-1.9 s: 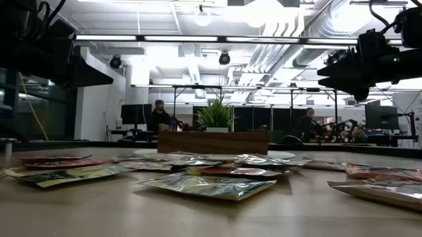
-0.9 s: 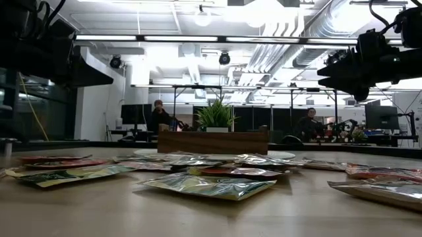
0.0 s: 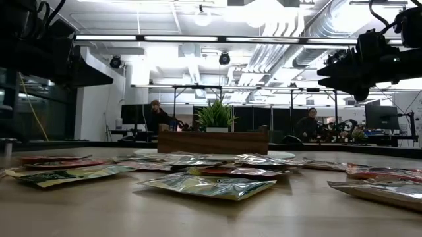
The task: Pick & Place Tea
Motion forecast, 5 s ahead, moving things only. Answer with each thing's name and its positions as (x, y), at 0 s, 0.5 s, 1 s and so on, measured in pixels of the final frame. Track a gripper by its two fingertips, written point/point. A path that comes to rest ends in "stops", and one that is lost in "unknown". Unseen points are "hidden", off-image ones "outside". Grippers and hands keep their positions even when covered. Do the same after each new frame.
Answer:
robot's left gripper: (112, 85)/(112, 85) (112, 85)/(112, 85) (114, 76)/(114, 76) (115, 72)/(115, 72) (115, 64)/(115, 64) (107, 45)/(107, 44) (108, 68)/(104, 62) (94, 89)/(89, 83) (78, 108)/(79, 104) (73, 135)/(73, 134) (75, 148)/(74, 147)

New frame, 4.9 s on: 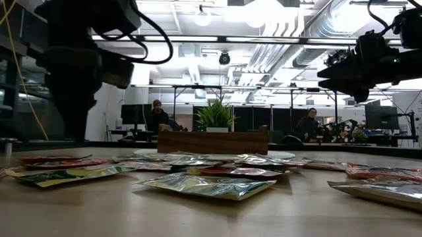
red tea packet: (55, 159) (55, 159) (55, 160) (58, 159) (61, 157) (65, 155) (110, 125) (149, 103) (169, 107) (185, 103) (191, 113)
robot's left gripper: (81, 145)/(80, 143) (72, 156)/(72, 156) (65, 167)/(64, 168) (62, 172)/(62, 174) (64, 174)/(64, 174) (77, 161)/(77, 161) (128, 116)/(128, 116) (152, 96)/(152, 96) (170, 96)/(170, 96) (185, 96)/(185, 96) (189, 103)/(189, 103)

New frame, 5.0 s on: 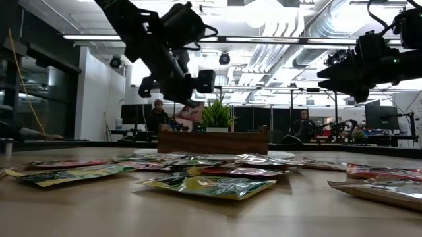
red tea packet: (191, 113) (186, 121) (187, 122) (187, 127) (188, 127) (188, 127) hidden hidden hidden hidden hidden
robot's left gripper: (189, 103)/(189, 103) (184, 110)/(184, 110) (185, 112)/(185, 112) (188, 122)/(188, 122) (186, 118)/(191, 118) (186, 115)/(193, 114) (182, 106)/(189, 106) (169, 84)/(173, 85) (130, 77)/(132, 78) (77, 96)/(78, 94) (46, 98)/(35, 91)

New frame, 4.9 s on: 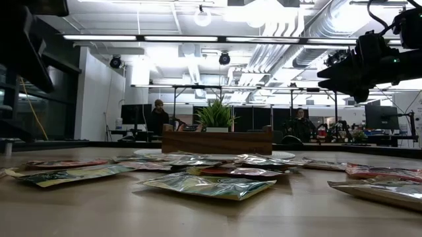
red tea packet: (67, 163) (67, 163) (68, 163) (68, 163) (69, 163) (71, 161) (69, 158) (58, 157) (104, 123) (153, 109) (178, 113)
robot's left gripper: (52, 92)/(44, 86) (41, 135)/(28, 129) (30, 154)/(20, 153) (65, 152)/(59, 152) (49, 171)/(34, 177) (40, 183)/(26, 198) (38, 185)/(33, 191) (31, 168)/(30, 168) (84, 121)/(84, 121) (157, 96)/(157, 96) (178, 99)/(178, 99)

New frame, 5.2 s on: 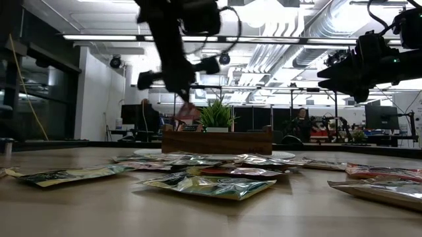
red tea packet: (188, 115) (188, 121) (189, 123) (188, 125) (188, 127) (188, 127) (187, 129) (188, 129) hidden hidden hidden
robot's left gripper: (188, 104)/(188, 104) (189, 108)/(189, 108) (191, 111)/(191, 111) (188, 114)/(188, 114) (190, 117)/(190, 117) (186, 116)/(186, 116) (188, 117)/(187, 118) (192, 115)/(181, 117) (195, 108)/(184, 110) (212, 82)/(204, 88) (215, 78)/(209, 81)

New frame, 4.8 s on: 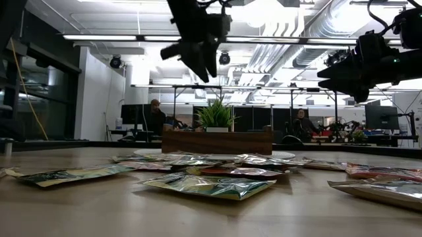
robot's left gripper: (213, 78)/(206, 82) (212, 74)/(205, 76) (191, 66)/(189, 66) (159, 68)/(159, 69) (127, 53)/(128, 52) (108, 54)/(108, 53) (105, 52)/(104, 50) (105, 52)/(104, 50) (106, 44)/(104, 41) (104, 38)/(99, 35) (103, 39)/(97, 36)
robot's right gripper: (317, 76)/(318, 85) (317, 76)/(318, 85) (317, 74)/(317, 86) (323, 61)/(319, 79) (335, 29)/(328, 49) (345, 54)/(345, 66) (369, 77)/(372, 91) outside/(386, 31) outside (421, 119)/outside (397, 159)/outside

